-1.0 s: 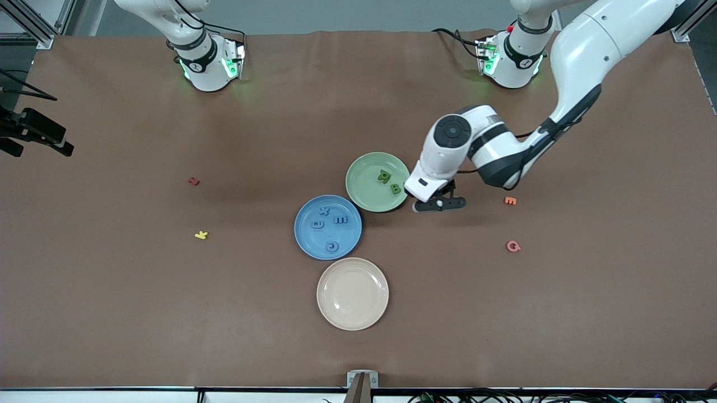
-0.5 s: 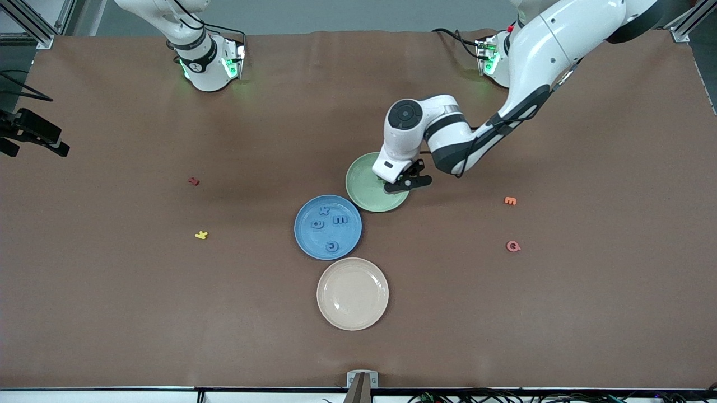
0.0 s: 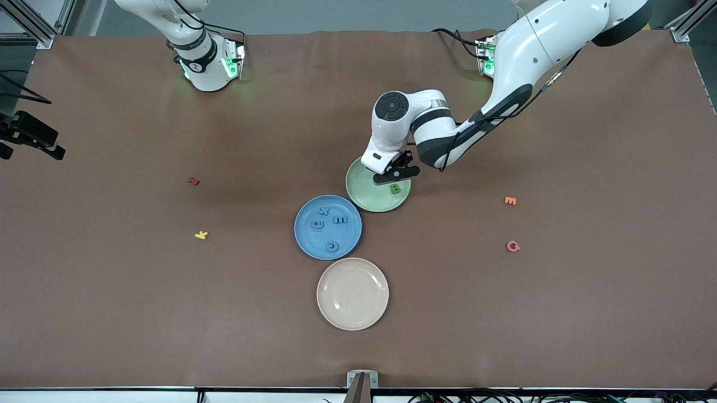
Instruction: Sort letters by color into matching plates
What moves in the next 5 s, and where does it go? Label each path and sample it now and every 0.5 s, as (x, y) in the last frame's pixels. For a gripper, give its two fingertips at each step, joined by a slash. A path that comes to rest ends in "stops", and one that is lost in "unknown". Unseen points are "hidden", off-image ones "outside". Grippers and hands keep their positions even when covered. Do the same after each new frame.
robot's left gripper: (384, 173)/(391, 171) (379, 176)/(387, 174) (378, 177)/(389, 174) (371, 188)/(398, 180) (399, 220)/(429, 208) (436, 242)/(469, 231) (478, 248)/(514, 241) (513, 239)/(553, 235) (548, 225)/(590, 221) (573, 196)/(618, 191) (595, 166)/(642, 162)

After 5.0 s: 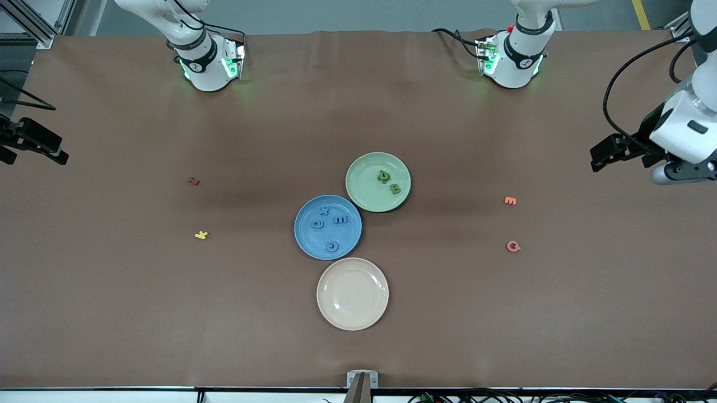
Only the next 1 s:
robot's left gripper: (595, 167)/(641, 163) (579, 139)/(626, 137) (583, 125)/(629, 123)

